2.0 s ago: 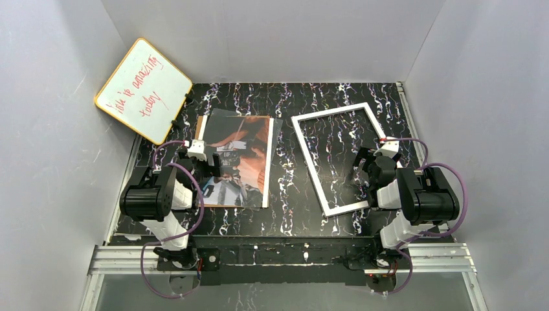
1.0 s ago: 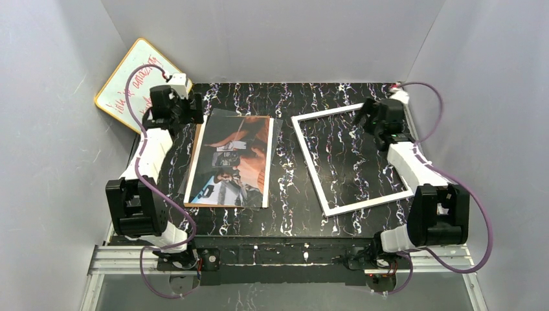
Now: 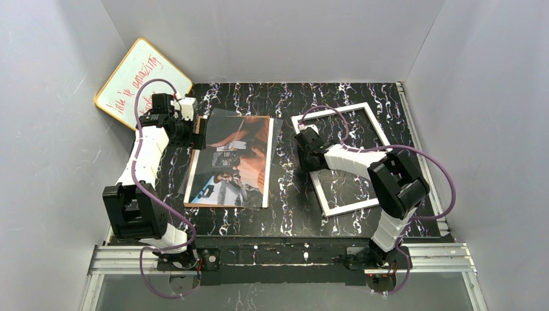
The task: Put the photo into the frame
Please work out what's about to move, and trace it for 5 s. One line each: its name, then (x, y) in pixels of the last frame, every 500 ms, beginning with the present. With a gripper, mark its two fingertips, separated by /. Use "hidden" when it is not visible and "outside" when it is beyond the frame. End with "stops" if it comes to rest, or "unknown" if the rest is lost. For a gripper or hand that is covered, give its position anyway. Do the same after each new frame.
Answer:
white and wood picture frame: (348, 156) (334, 154) (305, 140) (282, 130) (284, 135) (290, 133) (304, 132) (314, 133) (319, 141) (323, 150) (323, 155)
robot's left gripper: (183, 146)/(206, 147) (191, 148)/(212, 149) (195, 139)/(216, 139) (205, 133)/(225, 132) (225, 124)/(246, 124) (253, 102)/(276, 106) (265, 102)/(288, 107) (254, 131)/(275, 139) (247, 142)/(266, 153) stops
robot's right gripper: (306, 169)/(315, 167) (294, 154)/(299, 154) (269, 124)/(273, 126) (257, 111)/(260, 114) (271, 111)/(272, 115) (282, 107)/(293, 121) (301, 107)/(315, 116) (319, 118)/(327, 120) (342, 128)/(349, 130) (362, 159)/(369, 159) (367, 169)/(373, 168)

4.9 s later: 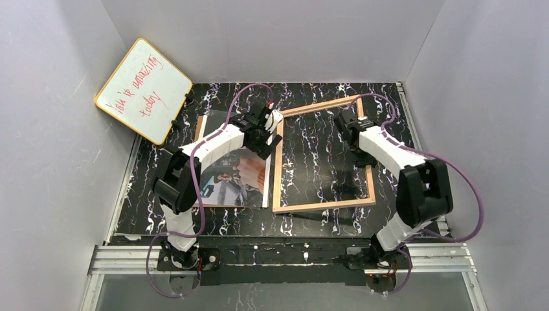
white and wood picture frame: (323, 155) (323, 156) (324, 156) (327, 156) (327, 155) (330, 155) (334, 155) stops
robot's left gripper: (247, 141)/(265, 154) (244, 139)/(262, 153) (239, 139)/(258, 153) (237, 136)/(256, 149) (213, 123)/(234, 132) (187, 140)/(209, 146) (174, 152)/(196, 159) (173, 152)/(195, 159) (178, 163)/(199, 170) (172, 123)/(195, 129) (174, 127)/(195, 133)
robot's right gripper: (368, 167)/(374, 166) (369, 169)/(375, 168) (369, 173)/(385, 168) (363, 153)/(385, 156) (303, 139)/(324, 141) (277, 154)/(291, 154) (290, 151)/(299, 152) (267, 128)/(287, 134) (260, 146)/(279, 154) (262, 141)/(281, 148) (263, 139)/(282, 145)

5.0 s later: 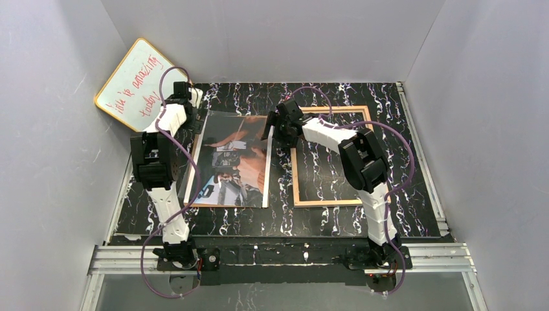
clear plastic sheet: (230, 158) (229, 158) (228, 158) (228, 158) (227, 158) (226, 158) (226, 158) (225, 158) (227, 156) (252, 150) (316, 156)
robot's left gripper: (174, 126)/(195, 132) (176, 129)/(197, 134) (177, 129)/(198, 135) (177, 129)/(197, 135) (178, 128)/(198, 135) (178, 128)/(198, 135) (178, 128)/(198, 135) (178, 128)/(198, 135) (179, 129)/(199, 137) (172, 124)/(193, 132) (214, 143)/(231, 158)
robot's right gripper: (263, 138)/(282, 145) (262, 134)/(279, 142) (256, 135)/(271, 142) (254, 133)/(270, 138) (249, 133)/(268, 134) (250, 143)/(269, 139) (248, 146)/(266, 140) (247, 131)/(261, 134) (246, 131)/(249, 133) (275, 117)/(275, 117) (338, 139)/(338, 139)

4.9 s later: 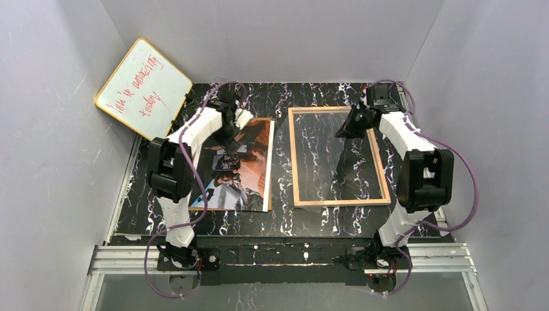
clear plastic sheet: (317, 155) (313, 162) (312, 162) (313, 162) (313, 160) (309, 155) (318, 128) (353, 125) (358, 129) (355, 130) (353, 131)
robot's left gripper: (212, 140)/(229, 154) (217, 150)/(232, 166) (220, 149)/(236, 165) (223, 151)/(238, 167) (224, 151)/(238, 167) (226, 149)/(239, 167) (228, 135)/(244, 152) (263, 139)/(281, 151) (285, 151)/(301, 158) (287, 151)/(302, 158) (279, 152)/(290, 160)
robot's right gripper: (336, 135)/(336, 135) (337, 140)/(356, 151) (334, 170)/(352, 184) (324, 172)/(336, 186) (322, 172)/(328, 183) (318, 168)/(320, 172) (329, 126)/(329, 126) (364, 113)/(364, 113) (366, 121)/(366, 121) stops

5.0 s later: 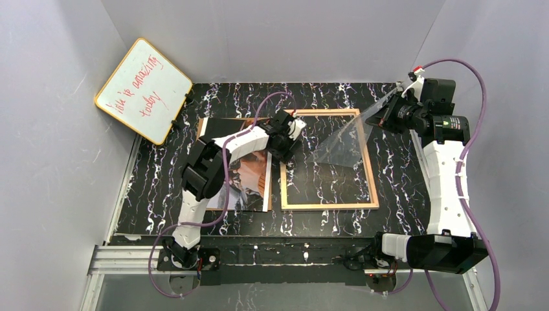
white and wood picture frame: (326, 158) (321, 159) (317, 160) (312, 161) stops
clear plastic sheet: (353, 131) (349, 132) (346, 133) (342, 133) (279, 120) (289, 143) (299, 154) (304, 156) (309, 156) stops
robot's left gripper: (276, 154)/(287, 161) (268, 153)/(279, 163) (266, 152)/(276, 163) (258, 147)/(273, 162) (200, 112)/(222, 117) (192, 144)/(213, 149) (193, 147)/(214, 153) (199, 148)/(219, 155) (205, 148)/(225, 156) stops
robot's right gripper: (367, 120)/(367, 120) (364, 121)/(364, 121) (363, 121)/(363, 121) (362, 117)/(362, 117) (290, 111)/(290, 111) (305, 156)/(305, 156) (325, 160)/(325, 160) (334, 162)/(334, 162) (340, 158)/(340, 158) stops

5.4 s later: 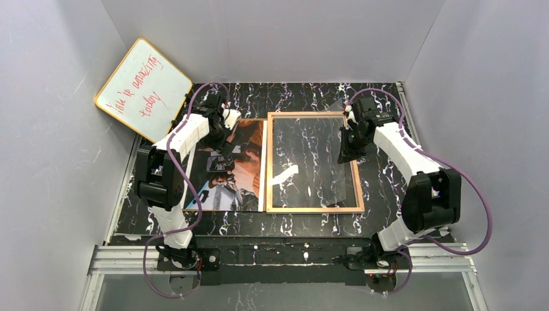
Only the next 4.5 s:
robot's left gripper: (208, 147)/(228, 157) (219, 149)/(238, 161) (229, 152)/(247, 166) (234, 153)/(251, 167) (235, 153)/(252, 167) (234, 153)/(251, 167) (234, 153)/(251, 167) (238, 155)/(255, 168) stops
robot's right gripper: (339, 162)/(339, 162) (336, 158)/(336, 158) (337, 159)/(337, 159) (341, 159)/(341, 159) (344, 161)/(344, 161) (345, 161)/(345, 161) (343, 162)/(343, 162) (343, 161)/(343, 161) (337, 152)/(337, 152) (335, 146)/(335, 146)

